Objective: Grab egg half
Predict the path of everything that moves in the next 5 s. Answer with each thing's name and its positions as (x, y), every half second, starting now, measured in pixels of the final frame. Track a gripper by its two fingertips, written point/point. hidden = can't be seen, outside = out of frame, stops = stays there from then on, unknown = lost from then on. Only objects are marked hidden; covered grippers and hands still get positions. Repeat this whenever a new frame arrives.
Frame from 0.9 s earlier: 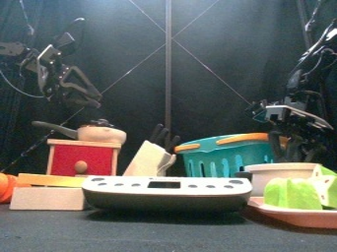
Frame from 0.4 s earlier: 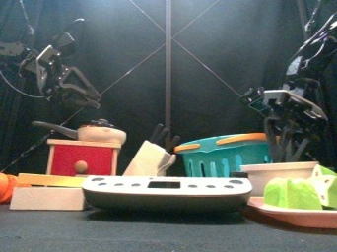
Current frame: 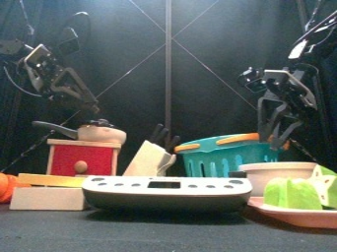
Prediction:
left gripper: (98, 112)/(97, 104) (78, 109)/(82, 106) (42, 108)/(48, 106) (11, 127)/(14, 127) (0, 153)/(0, 153) (0, 155)/(1, 155) (0, 168)/(0, 168) (0, 172)/(2, 172) (1, 175)/(5, 175) stops
right gripper: (262, 141)/(273, 149) (230, 112)/(235, 128) (210, 120)/(214, 133) (203, 126)/(207, 137) (203, 128)/(208, 139) (204, 132)/(208, 143) (203, 135)/(208, 146) stops

